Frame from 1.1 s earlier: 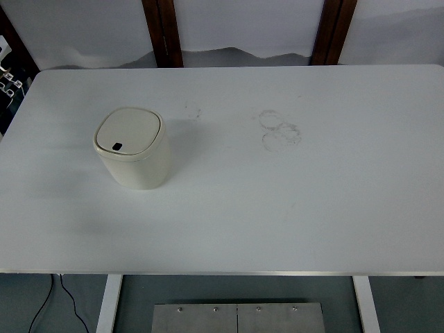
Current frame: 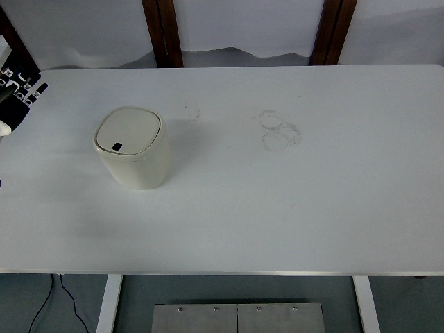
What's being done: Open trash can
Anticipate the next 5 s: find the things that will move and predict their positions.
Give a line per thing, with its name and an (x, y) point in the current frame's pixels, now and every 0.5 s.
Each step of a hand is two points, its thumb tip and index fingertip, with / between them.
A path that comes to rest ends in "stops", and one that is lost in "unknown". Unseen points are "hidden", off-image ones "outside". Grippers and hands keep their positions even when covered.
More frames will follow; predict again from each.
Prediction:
black and white robot hand: (15, 86)/(19, 67) (44, 64)/(32, 57) (60, 46)/(49, 37) (101, 52)/(96, 26) (111, 86)/(129, 47) (108, 122)/(149, 72) (91, 135)/(134, 89) (93, 154)/(136, 112) (88, 166)/(131, 125) (87, 175)/(131, 136) (88, 177)/(131, 138)

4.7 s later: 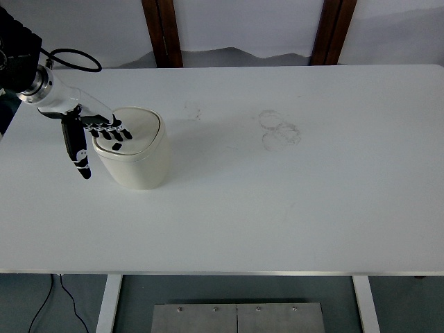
cream trash can lid: (128, 131) (128, 131) (127, 108) (128, 101) (130, 95) stops
black and white robot hand: (87, 177)/(131, 138) (88, 177)/(131, 139) (98, 146)/(141, 103) outside outside outside outside outside outside (1, 59)/(6, 47) (1, 62)/(5, 46)

